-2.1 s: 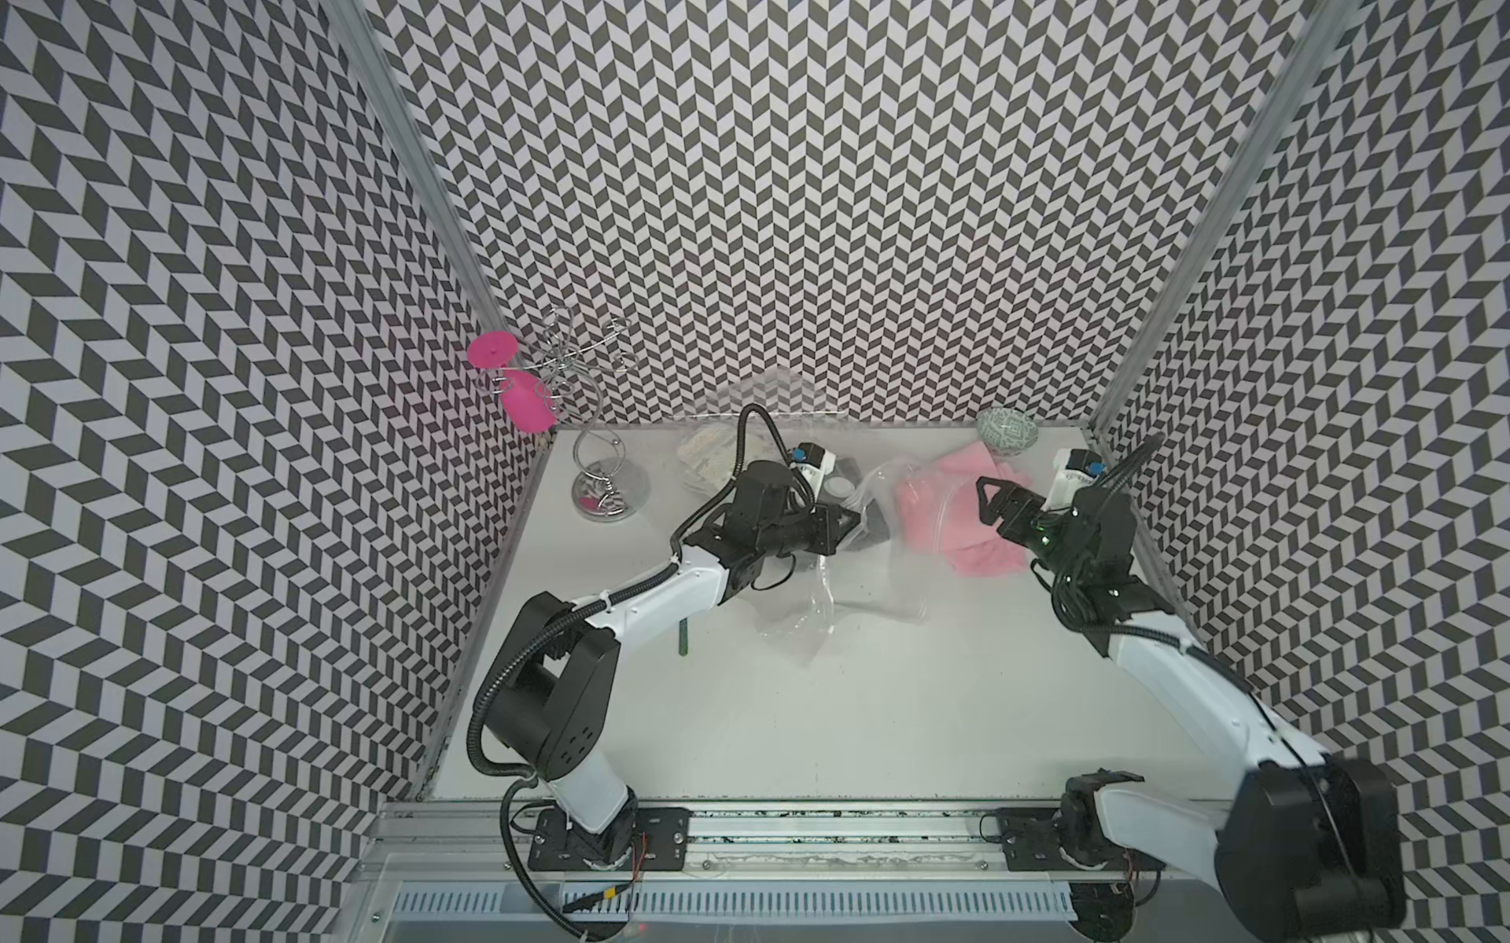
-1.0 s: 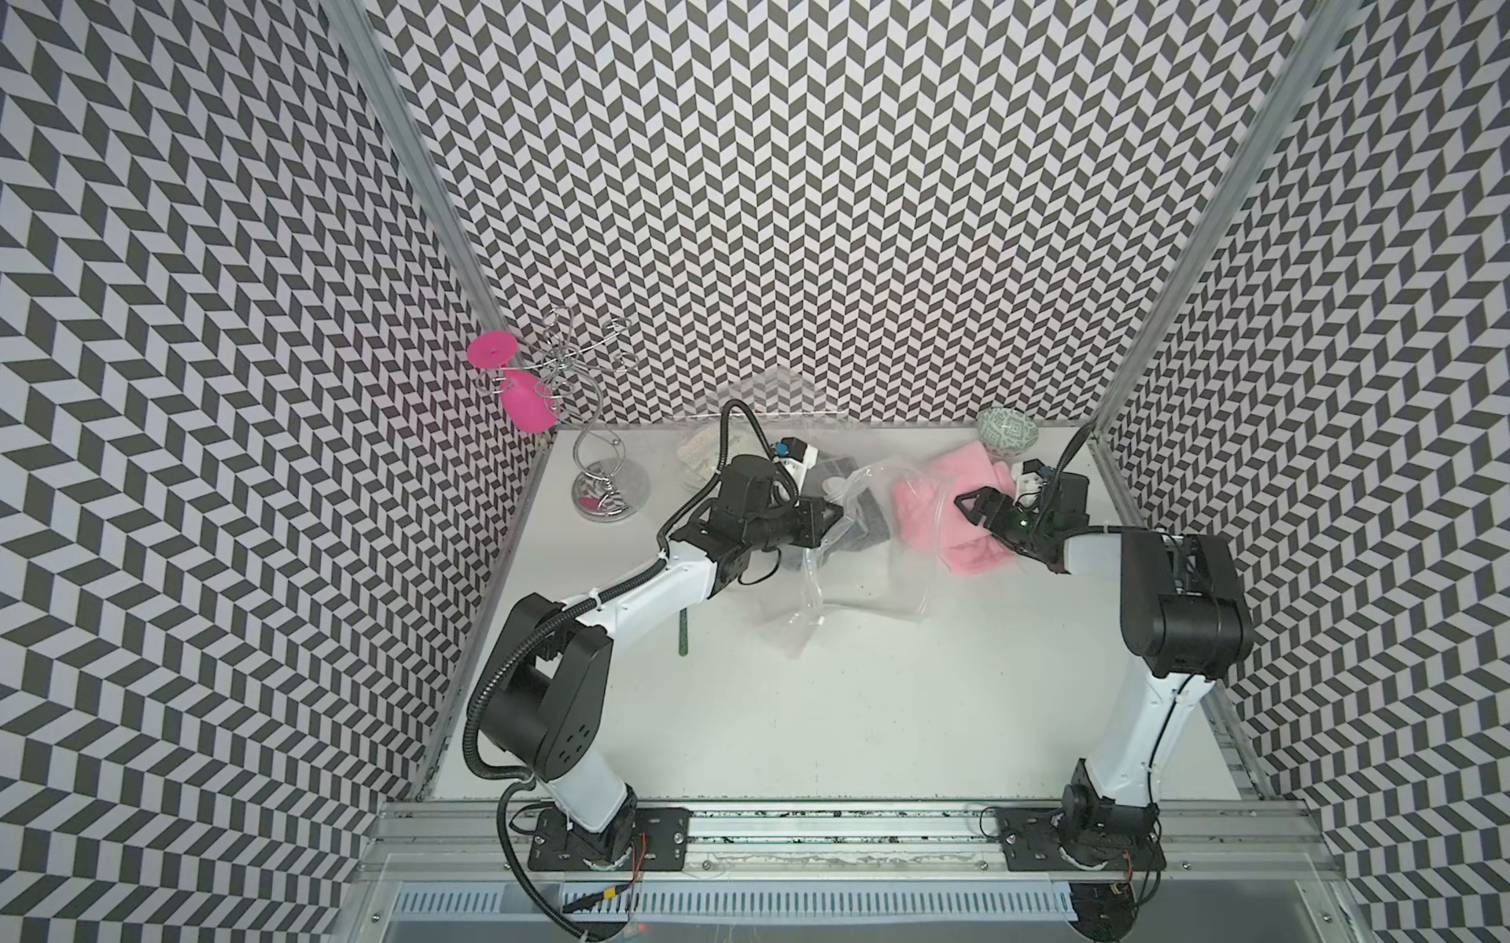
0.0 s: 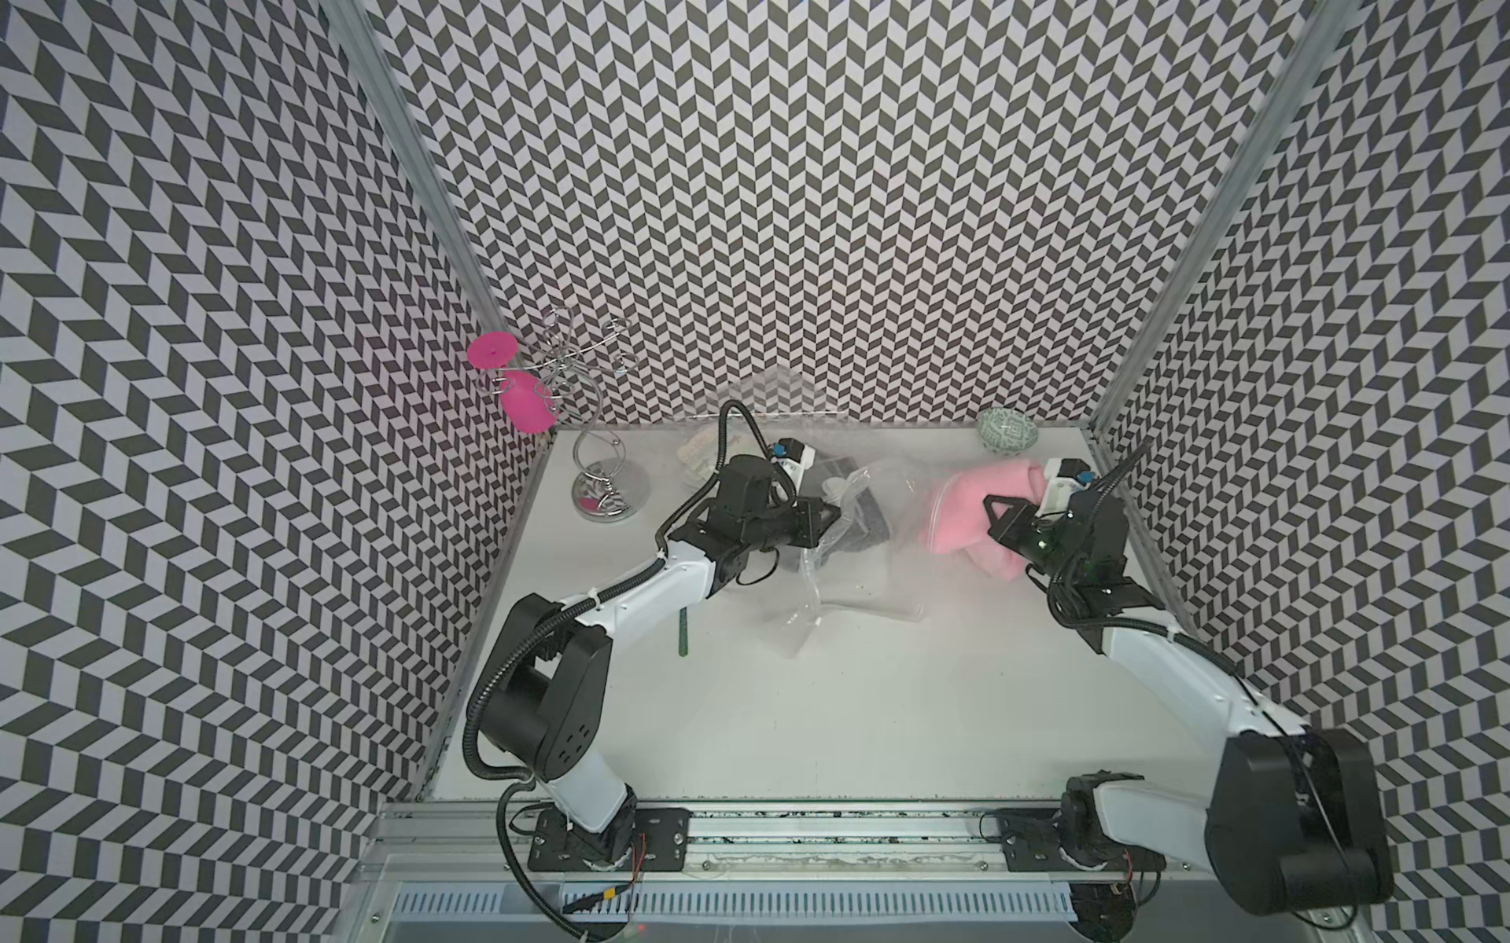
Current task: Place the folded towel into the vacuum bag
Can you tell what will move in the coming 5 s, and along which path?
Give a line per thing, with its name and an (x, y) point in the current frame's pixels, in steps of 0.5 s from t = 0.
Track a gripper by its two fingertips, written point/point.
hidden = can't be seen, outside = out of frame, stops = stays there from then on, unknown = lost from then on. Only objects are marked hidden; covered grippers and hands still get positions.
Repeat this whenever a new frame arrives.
pink folded towel: (986, 514) (960, 455) (892, 528) (892, 542) (870, 546) (852, 550) (873, 564) (868, 570) (834, 532) (843, 521) (852, 515)
grey folded towel: (830, 502) (830, 502) (826, 500) (821, 497) hidden hidden hidden hidden hidden hidden (780, 475)
robot's left gripper: (838, 511)/(839, 511) (839, 511)/(840, 511) (842, 503)/(843, 503) (847, 484)/(848, 484) (897, 506)/(898, 506) (883, 531)/(883, 532) (891, 546)/(892, 546) (894, 536)/(895, 537) (889, 525)/(890, 525) (896, 553)/(897, 554) (910, 551)/(911, 552)
robot's right gripper: (985, 499)/(987, 500) (966, 456)/(968, 455) (913, 519)/(913, 519) (902, 537)/(904, 538) (840, 527)/(842, 527) (847, 506)/(872, 512) (904, 543)/(922, 541) (866, 615)/(867, 615) (804, 540)/(814, 539) (826, 522)/(844, 532) (897, 561)/(929, 572)

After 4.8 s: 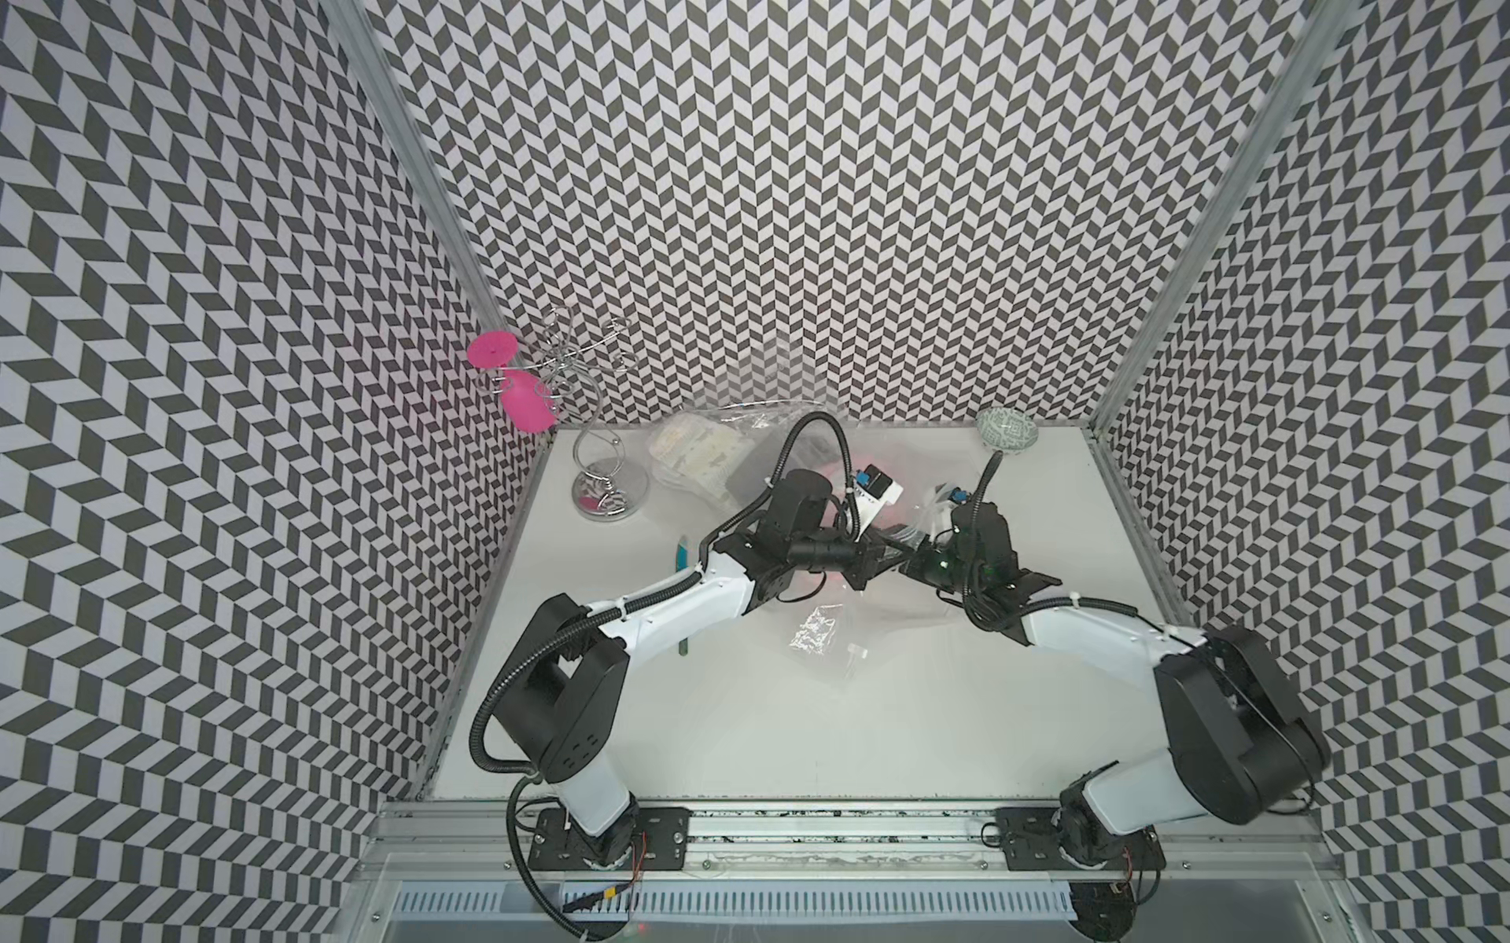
pink folded towel: (849, 514) (856, 516) (849, 519) (847, 521) (848, 523) (851, 519) (871, 495) stops
robot's left gripper: (909, 550)/(910, 550) (901, 559)/(911, 566) (874, 571)/(899, 606) (783, 611)/(823, 627) (768, 655)/(810, 663) (791, 657)/(817, 662) (844, 603)/(845, 603) (851, 571)/(852, 571) (838, 583)/(839, 583) (814, 575)/(844, 580) (805, 609)/(841, 614)
robot's right gripper: (865, 539)/(893, 550) (935, 548)/(970, 557) (918, 474)/(953, 475) (880, 547)/(911, 552) (877, 571)/(908, 575) (877, 568)/(910, 572) (893, 569)/(926, 569) (910, 606)/(939, 613) (903, 577)/(919, 582) (914, 574)/(915, 575) (909, 553)/(910, 554)

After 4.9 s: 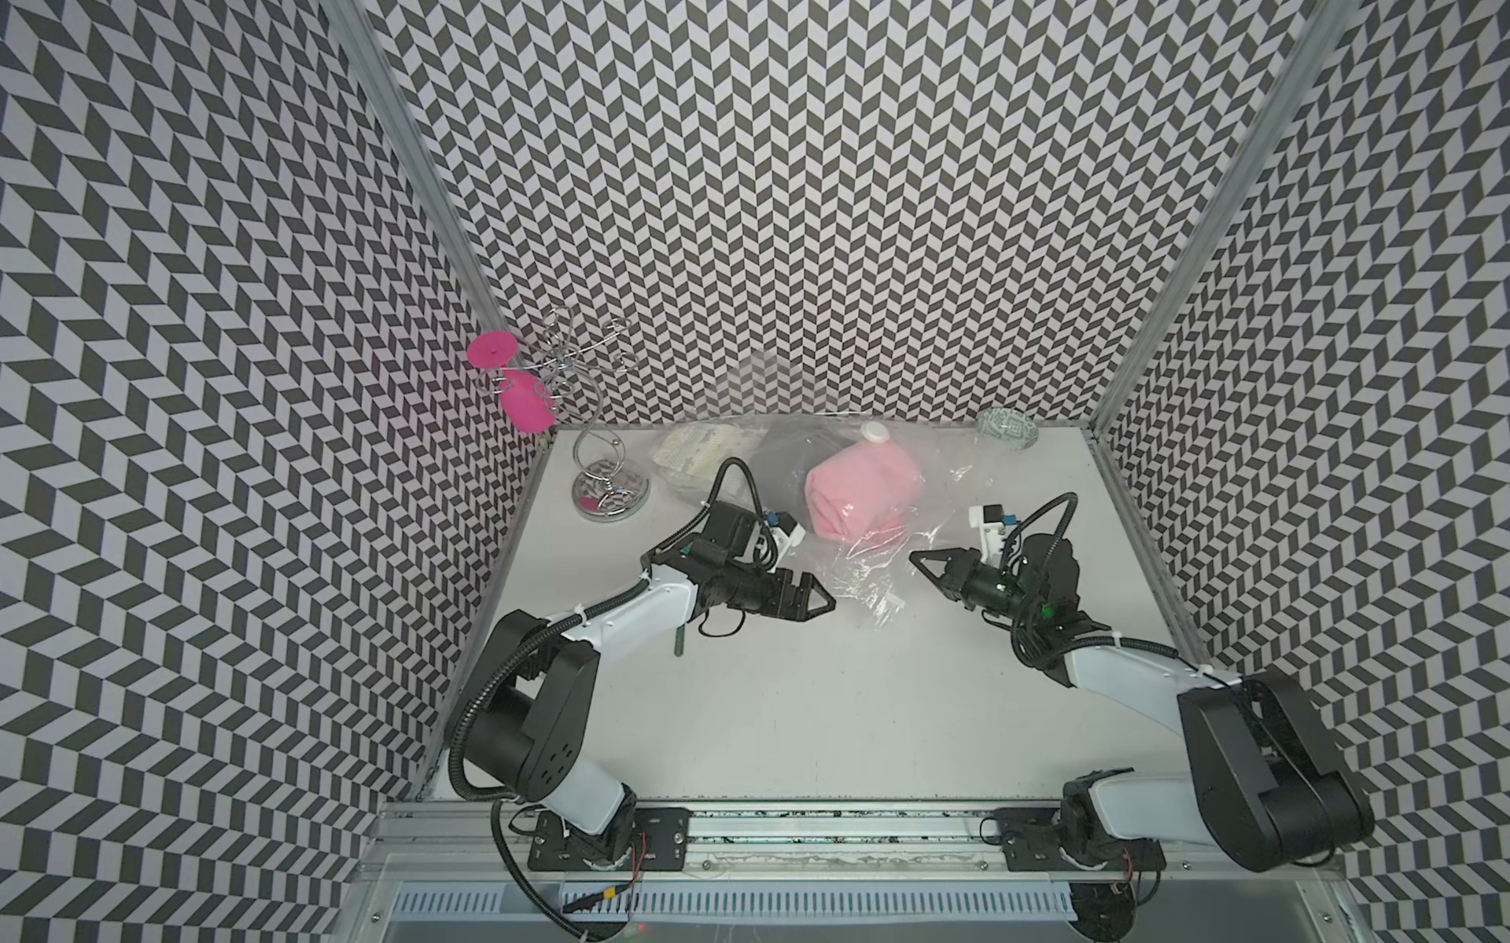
pink folded towel: (864, 490) (868, 490) (871, 495) (866, 505) (866, 507) (868, 511) (872, 507) (870, 520) (868, 527) (866, 525) (866, 514)
clear plastic vacuum bag: (838, 488) (840, 488) (842, 488) (843, 496) (844, 499) (847, 506) (849, 507) (851, 520) (852, 529) (850, 523) (851, 508)
robot's left gripper: (797, 600)/(835, 605) (861, 576)/(884, 580) (863, 571)/(864, 571) (844, 586)/(844, 587) (833, 600)/(834, 600) (840, 629)/(841, 629) (846, 635)/(847, 635) (834, 670)/(835, 670) (823, 670)/(824, 670) (818, 670)/(818, 670) (799, 575)/(800, 575)
robot's right gripper: (911, 556)/(911, 556) (909, 553)/(910, 554) (935, 579)/(936, 580) (942, 581)/(951, 605) (982, 559)/(998, 585) (967, 551)/(984, 572) (939, 615)/(956, 630) (958, 514)/(974, 526) (963, 570)/(980, 595) (953, 572)/(959, 580) (956, 514)/(956, 514)

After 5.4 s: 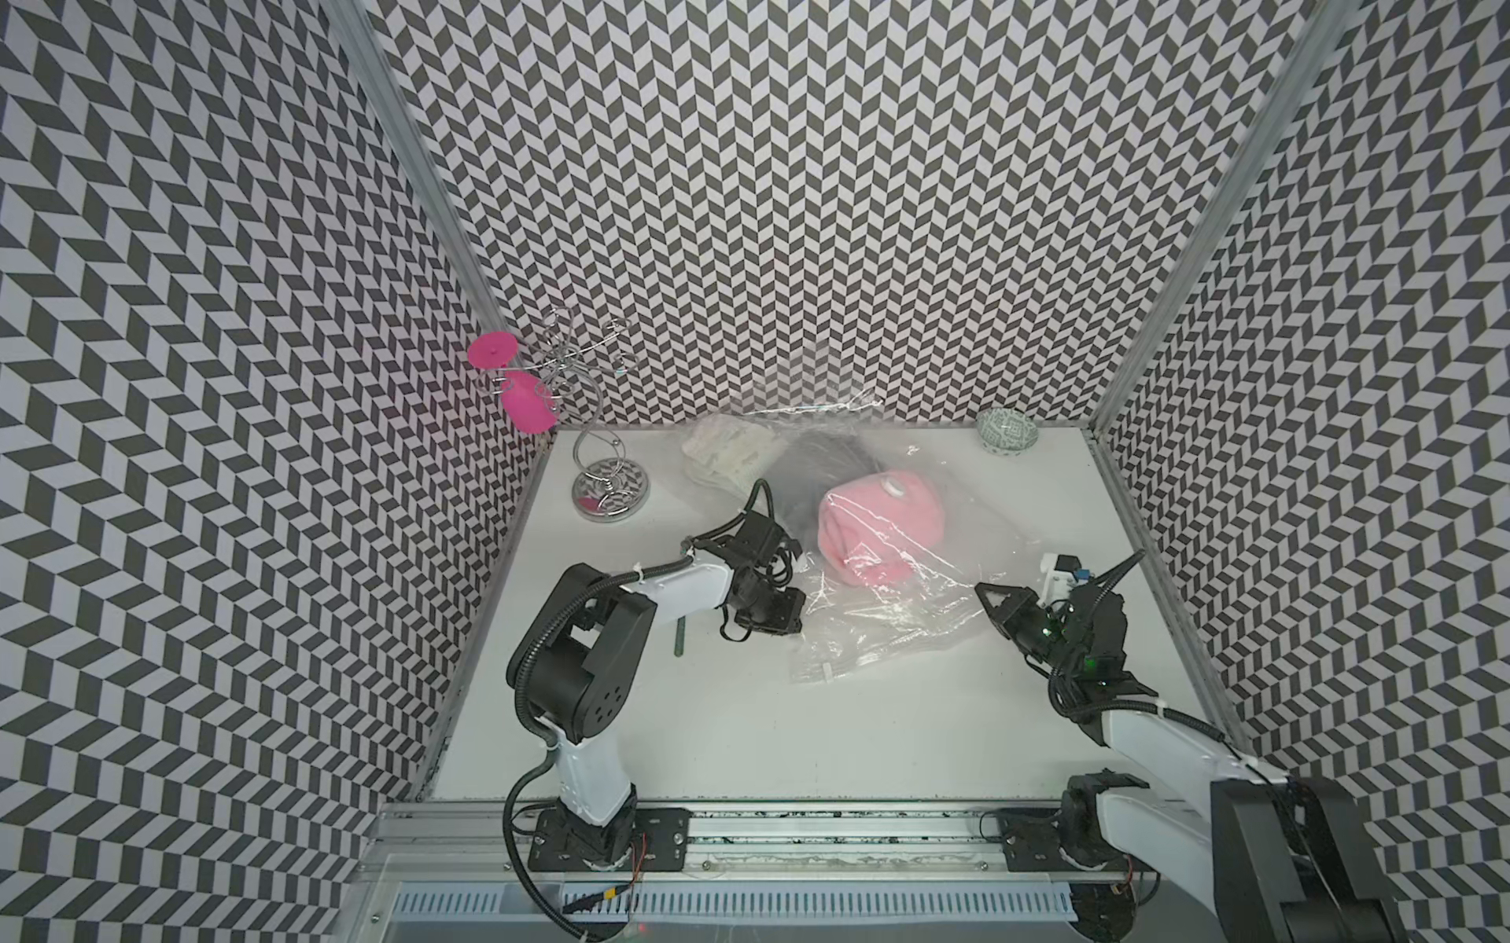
pink folded towel: (880, 528) (890, 534) (897, 538) (897, 538) (897, 538) (900, 533) (901, 520) (901, 516) stops
clear plastic vacuum bag: (864, 523) (869, 528) (873, 532) (873, 533) (873, 533) (875, 525) (874, 507) (873, 502) stops
robot's left gripper: (799, 628)/(800, 628) (814, 663)/(814, 663) (817, 667)/(818, 667) (819, 670)/(820, 670) (819, 670)/(820, 670) (828, 662)/(829, 663) (814, 623)/(841, 623) (828, 622)/(852, 621) (844, 619)/(845, 619) (865, 598)/(865, 598) (877, 591)/(878, 591)
robot's right gripper: (978, 585)/(979, 586) (989, 591)/(1010, 613) (936, 648)/(957, 658) (909, 670)/(926, 677) (905, 661)/(915, 668) (920, 654)/(921, 654) (907, 590)/(908, 590) (904, 596)/(905, 597) (908, 593)/(909, 594) (905, 606)/(912, 612) (893, 613)/(898, 615)

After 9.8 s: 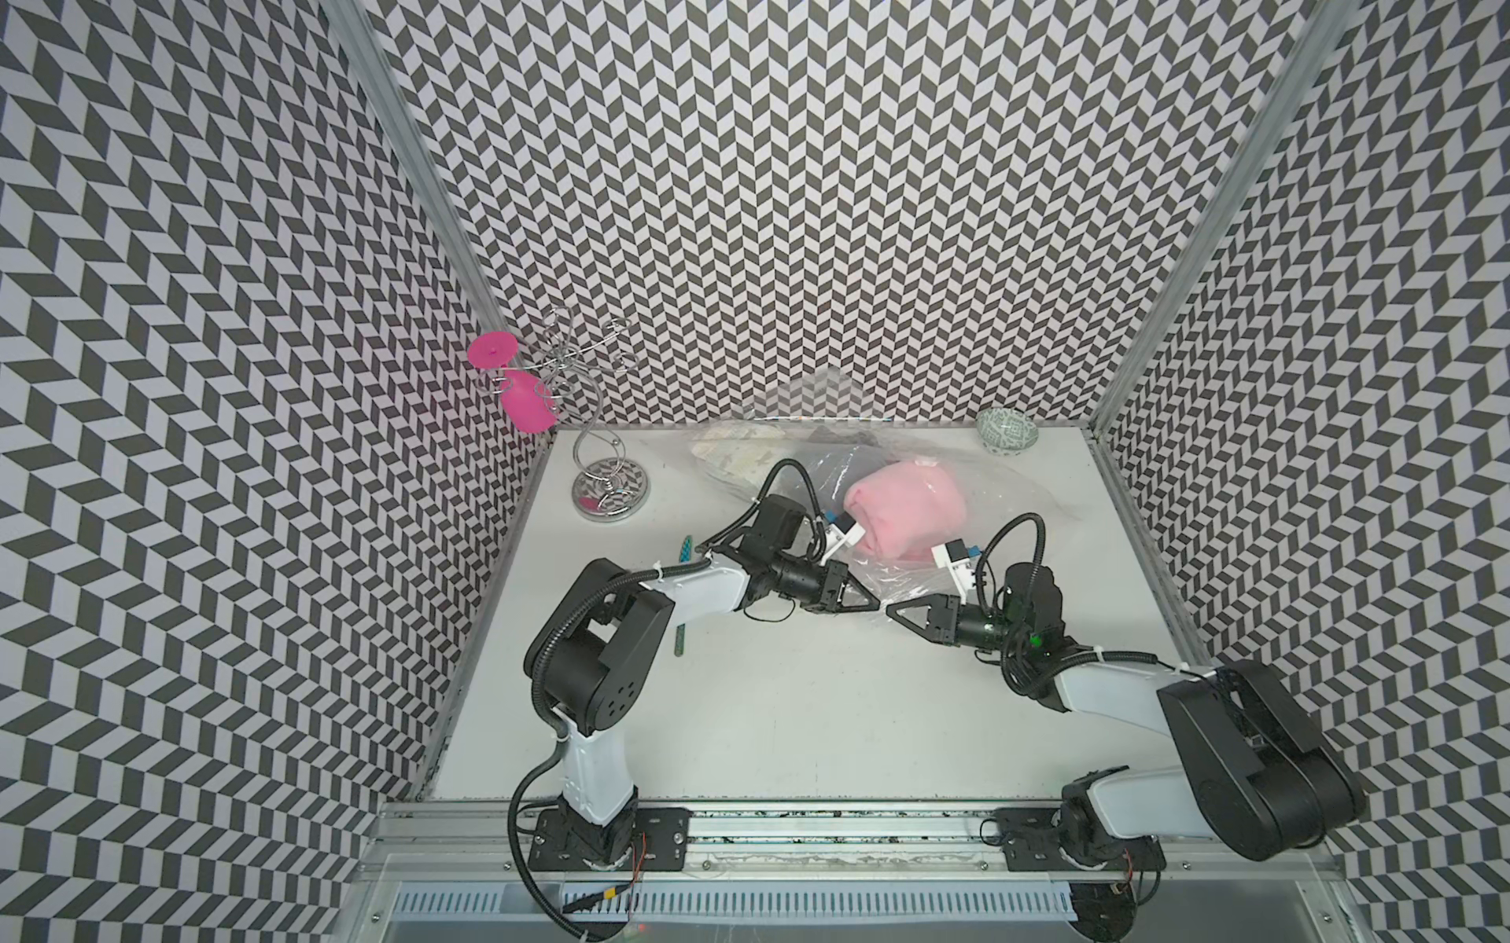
robot's left gripper: (878, 605)/(878, 605) (874, 612)/(874, 612) (865, 621)/(866, 622) (858, 628)/(859, 629) (846, 634)/(847, 634) (840, 640)/(840, 640) (838, 641)/(838, 641) (838, 641)/(838, 641) (836, 641)/(837, 641) (829, 646)/(830, 646) (820, 651)/(820, 652)
robot's right gripper: (888, 609)/(889, 609) (895, 610)/(896, 611) (909, 603)/(910, 604) (929, 596)/(931, 598) (946, 597)/(947, 599) (924, 608)/(930, 615) (930, 604)/(933, 608) stops

